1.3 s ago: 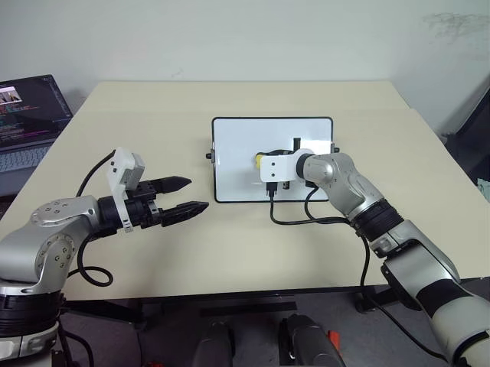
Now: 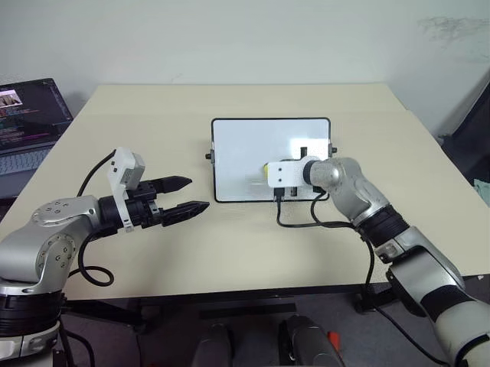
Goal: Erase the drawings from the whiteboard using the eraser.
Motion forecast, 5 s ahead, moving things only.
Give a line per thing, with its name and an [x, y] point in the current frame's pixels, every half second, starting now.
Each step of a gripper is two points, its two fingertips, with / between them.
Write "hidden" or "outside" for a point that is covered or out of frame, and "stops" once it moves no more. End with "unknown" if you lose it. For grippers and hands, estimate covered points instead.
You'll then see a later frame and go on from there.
yellow and black eraser: [273, 170] [273, 145] [270, 175] [318, 109] [353, 132] [378, 161] [380, 182] [377, 177] [373, 176] stops
left gripper: [192, 181]/[210, 203] [192, 180]/[210, 203] [193, 180]/[211, 203] [194, 177]/[211, 200] [196, 175]/[213, 198] [200, 173]/[217, 194] [201, 174]/[218, 196] [201, 175]/[218, 197] [201, 177]/[218, 199] [200, 177]/[217, 199] [195, 174]/[213, 196]
right gripper: [269, 177]/[270, 163] [269, 151]/[270, 138] [269, 182]/[270, 168] [312, 116]/[328, 105] [346, 133]/[363, 129] [368, 154]/[388, 157] [370, 175]/[388, 173] [367, 169]/[384, 166] [362, 169]/[382, 165] [357, 166]/[385, 159] [349, 149]/[385, 141]

